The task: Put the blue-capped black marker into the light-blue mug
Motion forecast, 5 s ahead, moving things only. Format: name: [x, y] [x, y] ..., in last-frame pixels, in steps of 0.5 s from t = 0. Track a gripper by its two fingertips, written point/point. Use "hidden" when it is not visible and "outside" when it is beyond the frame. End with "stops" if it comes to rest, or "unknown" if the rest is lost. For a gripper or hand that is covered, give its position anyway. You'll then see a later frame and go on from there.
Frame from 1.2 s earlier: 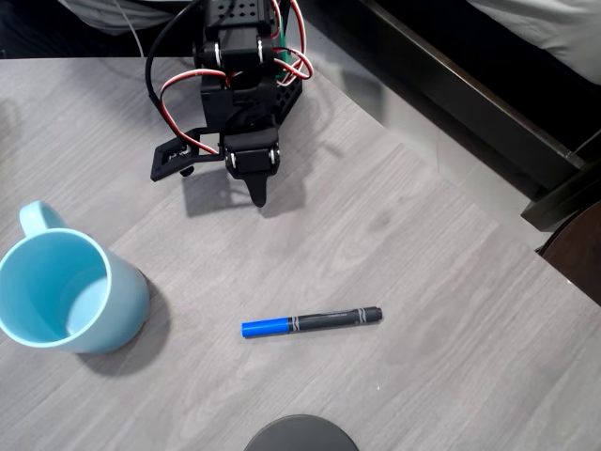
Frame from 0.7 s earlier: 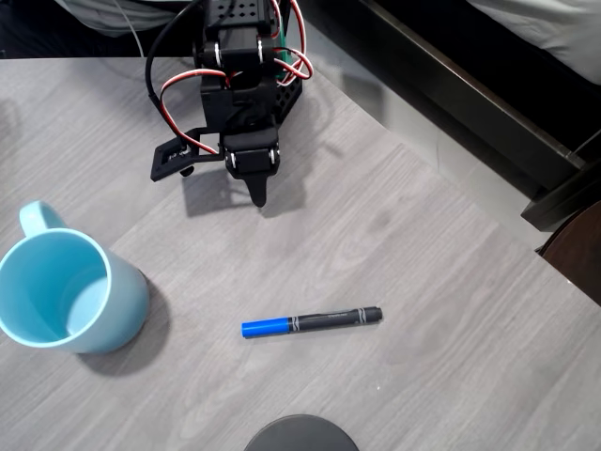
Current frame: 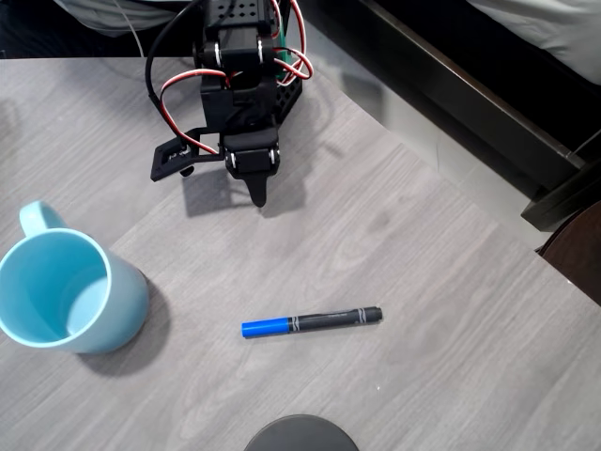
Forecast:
blue-capped black marker: [312, 321] [312, 321] [312, 321] [312, 321] [312, 321] [307, 314] [298, 318] [191, 301] [101, 302] [75, 322] [67, 315]
gripper: [260, 204]/[260, 204] [260, 204]/[260, 204] [280, 210]/[280, 210] [326, 270]/[326, 270] [331, 304]/[333, 320] [321, 310]/[322, 327] [308, 313]/[308, 322] [244, 320]/[239, 328] [90, 299]/[75, 301] [84, 330]/[69, 331] [92, 337]/[32, 344]

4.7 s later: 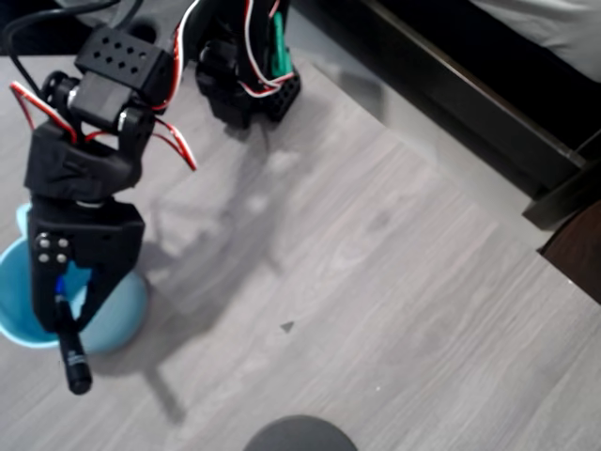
blue-capped black marker: [69, 330] [67, 304] [76, 301] stops
gripper: [75, 334]/[59, 335] [135, 324]/[109, 332] [256, 235]/[256, 235] [262, 229]/[262, 229] [265, 207]/[265, 207] stops

